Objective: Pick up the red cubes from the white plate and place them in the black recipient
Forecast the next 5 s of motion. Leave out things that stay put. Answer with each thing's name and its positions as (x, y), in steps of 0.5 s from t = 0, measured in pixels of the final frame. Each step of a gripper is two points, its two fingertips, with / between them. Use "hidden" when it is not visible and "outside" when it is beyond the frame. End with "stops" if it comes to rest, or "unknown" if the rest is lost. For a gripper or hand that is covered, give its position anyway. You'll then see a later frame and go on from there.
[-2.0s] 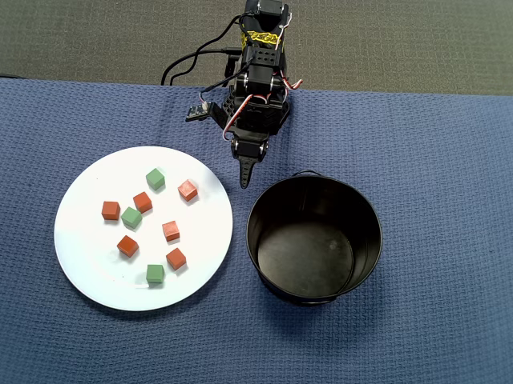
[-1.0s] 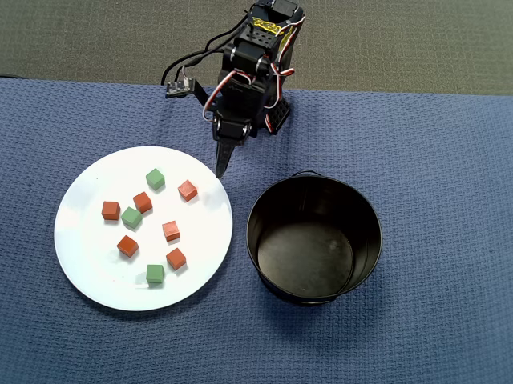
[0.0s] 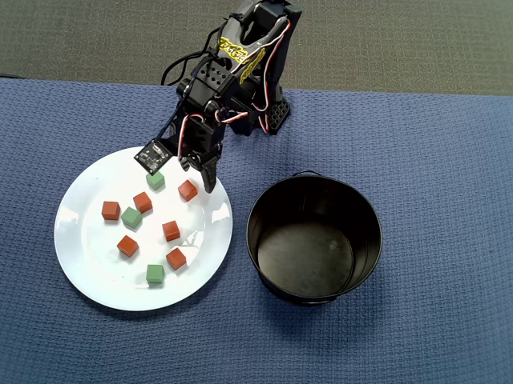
red cube: (188, 190) (183, 188) (179, 186) (175, 184) (226, 205) (309, 259) (329, 267) stops
gripper: (186, 175)/(199, 188) (180, 181)/(191, 193) (174, 188)/(179, 193) (171, 183)/(172, 185) (215, 195)/(217, 197) (283, 223)/(305, 240) (173, 189)/(177, 208) (161, 205)/(166, 226) (164, 214)/(170, 231) (168, 227)/(175, 242) (169, 231)/(173, 241)

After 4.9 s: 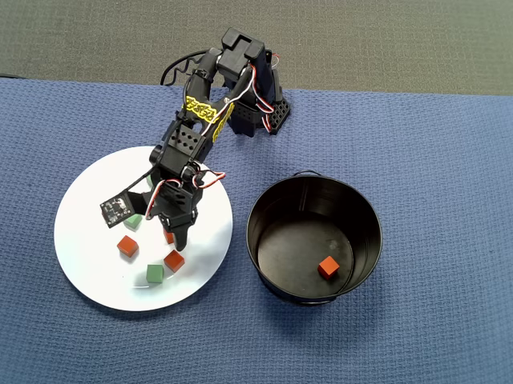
red cube: (172, 234) (172, 229) (190, 199) (312, 223) (334, 244) stops
gripper: (169, 231)/(174, 243) (172, 227)/(172, 229) (189, 200)/(190, 202) (307, 217)/(314, 224) (239, 225)/(253, 246) (172, 188)/(181, 207) (143, 180)/(160, 194) (139, 190)/(155, 206) (134, 196)/(151, 213) (128, 203)/(140, 216) (134, 201)/(140, 208)

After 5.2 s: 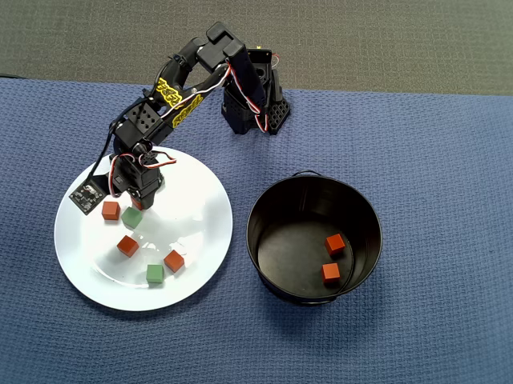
red cube: (139, 201) (182, 207) (227, 216) (282, 235) (327, 250) stops
red cube: (174, 261) (174, 261) (174, 261) (174, 261) (174, 261) (174, 261) (174, 261) (174, 261) (174, 261) (173, 256) (173, 251)
gripper: (134, 201)/(136, 203) (144, 203)/(145, 205) (231, 219)/(233, 220) (297, 219)/(318, 230) (219, 225)/(229, 244) (189, 247)/(200, 260) (175, 256)/(192, 267) (170, 250)/(187, 260) (161, 251)/(177, 262) (159, 255)/(175, 266) (166, 260)/(168, 261)

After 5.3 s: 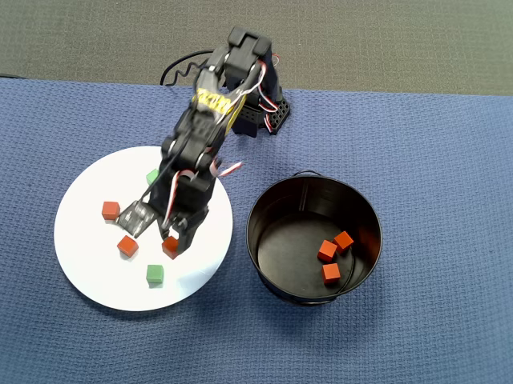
red cube: (172, 247) (228, 236) (285, 224) (302, 223) (298, 225) stops
red cube: (111, 210) (111, 210) (111, 210) (111, 210) (111, 210) (111, 210) (111, 210) (110, 212) (102, 203) (167, 207) (284, 224)
gripper: (167, 246)/(169, 248) (251, 233)/(254, 234) (307, 226)/(334, 235) (152, 203)/(147, 222) (136, 200)/(128, 221) (113, 186)/(107, 206) (112, 199)/(107, 219) (111, 211)/(107, 228) (106, 209)/(105, 212) (145, 200)/(144, 202) (284, 222)/(287, 226)

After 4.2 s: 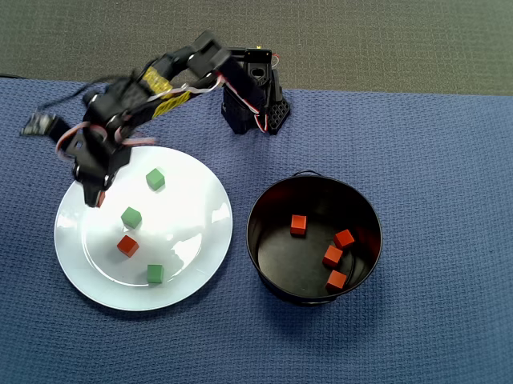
red cube: (96, 197) (213, 214) (295, 237) (321, 271) stops
red cube: (127, 246) (127, 246) (127, 246) (127, 246) (127, 246) (128, 246) (129, 247) (122, 242) (111, 233) (183, 227) (285, 233)
gripper: (96, 196)/(95, 198) (209, 217)/(209, 219) (275, 224)/(287, 245) (130, 214)/(120, 237) (117, 231)/(103, 252) (130, 236)/(118, 255) (133, 242)/(121, 261) (132, 244)/(129, 249) (115, 230)/(113, 233) (198, 220)/(197, 222) (297, 209)/(306, 221)

